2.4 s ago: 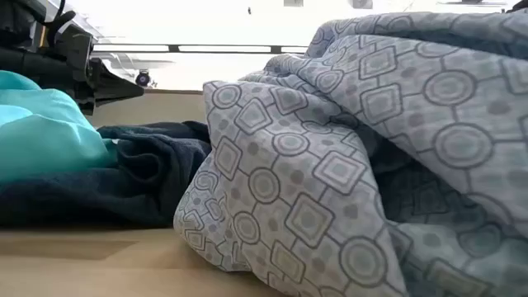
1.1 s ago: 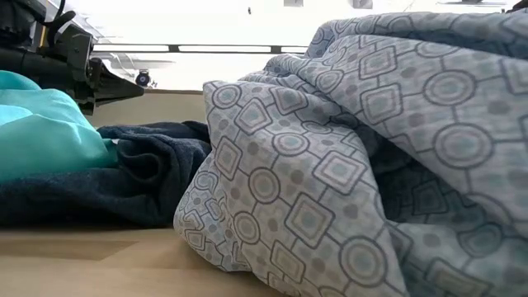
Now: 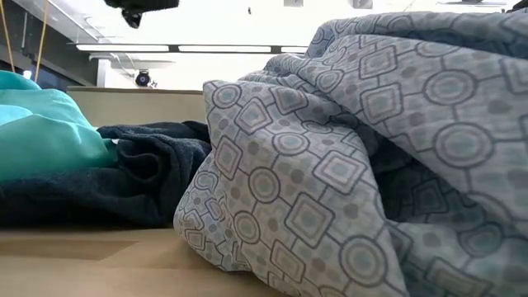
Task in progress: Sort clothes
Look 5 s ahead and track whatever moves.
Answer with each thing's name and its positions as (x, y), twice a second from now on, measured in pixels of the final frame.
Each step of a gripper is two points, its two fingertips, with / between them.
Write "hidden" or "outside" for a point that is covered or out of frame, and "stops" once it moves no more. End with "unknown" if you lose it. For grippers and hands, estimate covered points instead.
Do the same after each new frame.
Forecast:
dark navy garment: (111, 176) (111, 176) (108, 186) (107, 188) (212, 67) (211, 22) hidden hidden hidden hidden hidden
turquoise garment: (46, 132) (46, 132) (46, 132) (47, 132) (50, 145) stops
robot's left gripper: (183, 5)/(183, 5) (258, 8)/(259, 6) (215, 118)/(202, 95) (176, 215)/(163, 218) (243, 57)/(243, 57) outside (180, 65)/(181, 65) (155, 132)/(156, 133) (148, 98)/(159, 96) (186, 3)/outside outside
robot's right gripper: (410, 91)/(410, 91) (410, 91)/(410, 91) (410, 91)/(410, 91) (410, 91)/(410, 91) (410, 91)/(410, 91) (410, 91)/(410, 91) (410, 91)/(410, 91) (410, 91)/(410, 91) (410, 91)/(410, 91) (409, 67)/(409, 67) (424, 8)/(424, 8)

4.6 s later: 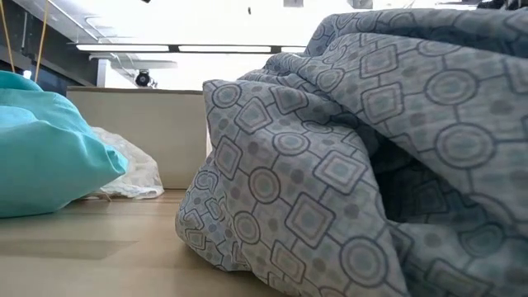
black garment: hidden hidden hidden hidden hidden hidden (271, 50) (269, 49) (263, 44) (240, 34) (175, 66)
robot's left gripper: outside outside outside outside outside outside outside (269, 17)/outside (271, 48)/(280, 33) (253, 10)/(253, 9) (177, 49)/(177, 49)
robot's right gripper: (410, 52)/(410, 52) outside outside (370, 46)/(365, 60) (362, 167)/(355, 171) (353, 230)/(352, 227) (281, 82)/(281, 83) (291, 61)/(291, 61) (268, 38)/(268, 38) (252, 4)/(254, 13) outside

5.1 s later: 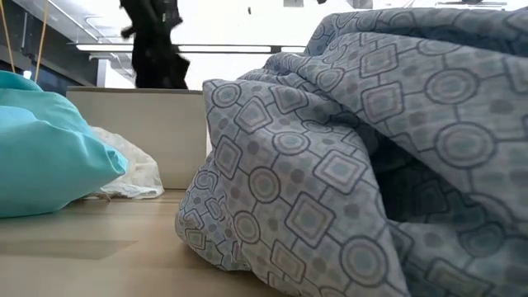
turquoise garment: (51, 148) (51, 148) (51, 148) (51, 148) (51, 152) (51, 169) (61, 179) (157, 87) (233, 35) (227, 31) hidden
robot's left gripper: (170, 66)/(170, 66) (149, 147)/(153, 147) (146, 94)/(160, 93) (141, 34)/(143, 20) (75, 63)/(21, 28) (49, 192)/outside (32, 194)/(29, 193) (196, 9)/(196, 9) outside outside outside
robot's right gripper: outside outside outside outside outside outside/(279, 8) outside outside outside/(265, 13) outside (348, 2)/(349, 2)

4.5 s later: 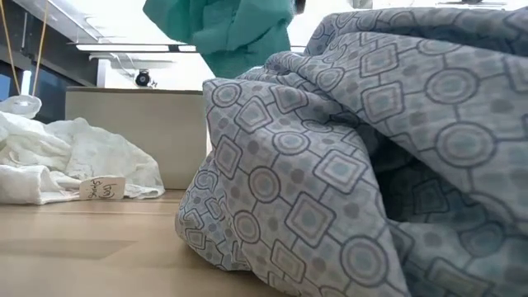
robot's right gripper: outside (348, 2)/(349, 2) (369, 108)/(370, 108) (374, 142)/(384, 142) (339, 120)/(348, 122) (364, 183)/(369, 184) (366, 109)/(378, 111) (385, 32)/(391, 47) (426, 119)/(420, 138) (418, 215)/(415, 212) (353, 100)/(353, 101)

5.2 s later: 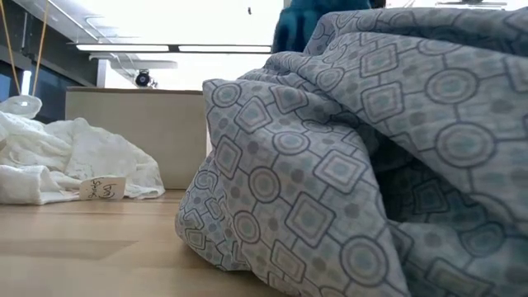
robot's left gripper: outside outside outside outside (263, 14)/(270, 0) (277, 10)/outside (283, 18)/(290, 6) (288, 122)/(293, 111) (302, 118)/(306, 108) (287, 103)/(293, 97) (279, 163)/(287, 163)
robot's right gripper: (329, 27)/(329, 28) (367, 47)/(368, 47) (392, 157)/(393, 157) (388, 149)/(399, 151) (362, 86)/(373, 90) (374, 158)/(387, 159) (371, 86)/(383, 90) (376, 18)/(386, 31) (364, 25)/(375, 38) (359, 28)/(369, 41) (359, 28)/(369, 40)

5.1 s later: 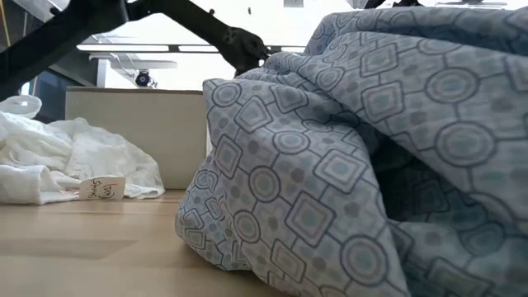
charcoal gray garment: hidden hidden hidden hidden (177, 36) (158, 97) hidden hidden hidden hidden hidden
robot's left gripper: (277, 174)/(284, 176) (283, 194)/(284, 195) (291, 117)/(291, 117) outside outside (179, 90)/(179, 90) (166, 127)/(168, 129) (182, 60)/(189, 55) (161, 156)/(165, 156) (161, 119)/(161, 119) (187, 126)/(187, 126)
robot's right gripper: (359, 28)/(369, 40) (357, 22)/(366, 36) (354, 15)/(363, 31) (352, 15)/(361, 29) (349, 12)/(358, 26) (349, 11)/(358, 25) stops

